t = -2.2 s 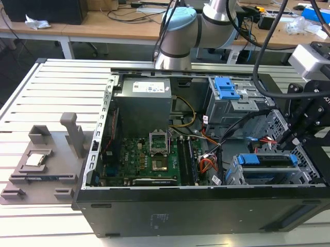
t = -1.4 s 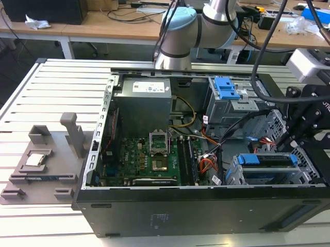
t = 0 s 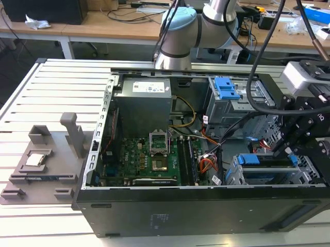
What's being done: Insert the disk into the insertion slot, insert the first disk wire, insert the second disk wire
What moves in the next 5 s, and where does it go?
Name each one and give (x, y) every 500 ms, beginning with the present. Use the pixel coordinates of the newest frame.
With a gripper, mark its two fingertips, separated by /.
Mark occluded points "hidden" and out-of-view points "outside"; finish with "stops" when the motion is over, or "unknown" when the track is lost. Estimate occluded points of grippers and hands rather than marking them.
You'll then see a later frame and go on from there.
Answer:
gripper: (279, 151)/(280, 154) (278, 152)/(280, 155) (278, 152)/(280, 155) (278, 153)/(279, 156) (277, 153)/(279, 157) (280, 147)/(284, 154) (283, 148)/(283, 148) stops

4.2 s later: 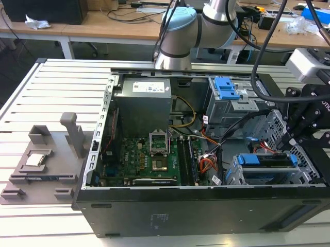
gripper: (284, 146)/(284, 146) (284, 146)/(284, 146) (283, 146)/(283, 146) (280, 146)/(280, 146) (278, 146)/(278, 146) (277, 146)/(277, 146) (274, 146)/(274, 146) (272, 146)/(272, 146) (269, 146)/(269, 146) (266, 145)/(266, 146) (261, 145)/(261, 145)

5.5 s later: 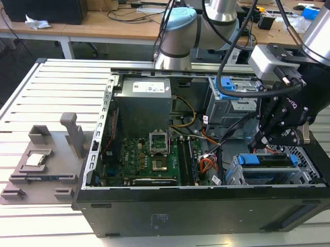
gripper: (258, 145)/(258, 145) (258, 145)/(258, 145) (256, 142)/(259, 148) (255, 141)/(260, 150) (255, 141)/(259, 150) (251, 141)/(255, 150) (249, 142)/(253, 151) (247, 140)/(251, 149) (246, 136)/(250, 144) (247, 135)/(252, 143) (251, 134)/(255, 142)

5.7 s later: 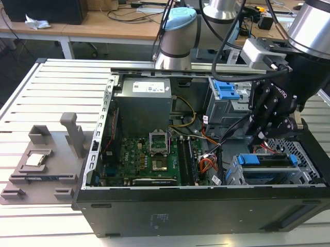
gripper: (251, 134)/(256, 142) (251, 135)/(256, 143) (252, 138)/(257, 146) (252, 140)/(256, 148) (253, 144)/(258, 151) (253, 145)/(258, 152) (255, 147)/(256, 149) (255, 147)/(256, 149) (259, 146)/(260, 148) (259, 146)/(260, 148) (261, 151)/(262, 153)

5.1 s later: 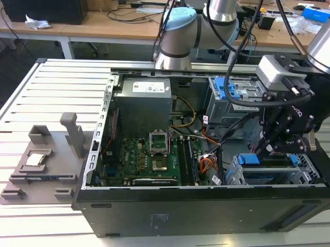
gripper: (261, 151)/(262, 153) (264, 149)/(265, 151) (264, 149)/(265, 151) (266, 150)/(267, 152) (268, 150)/(269, 152) stops

